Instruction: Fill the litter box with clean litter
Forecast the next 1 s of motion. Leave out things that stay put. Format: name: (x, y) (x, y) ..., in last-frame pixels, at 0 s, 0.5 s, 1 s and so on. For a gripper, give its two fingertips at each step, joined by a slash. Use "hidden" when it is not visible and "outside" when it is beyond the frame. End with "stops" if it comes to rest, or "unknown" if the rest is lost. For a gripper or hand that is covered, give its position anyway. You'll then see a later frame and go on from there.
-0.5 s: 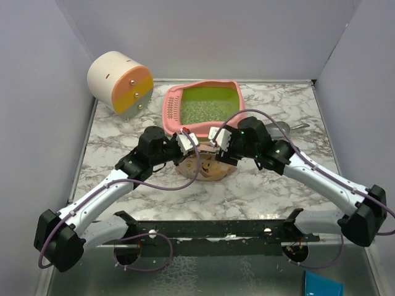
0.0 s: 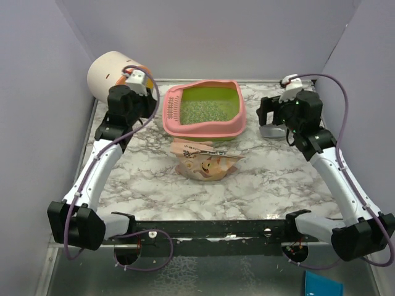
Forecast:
robot's left gripper: (154, 101)/(158, 101) (152, 117)/(156, 116) (148, 123)/(152, 121)
robot's right gripper: (256, 110)/(280, 105) (255, 123)/(269, 124) (256, 124)/(269, 125)

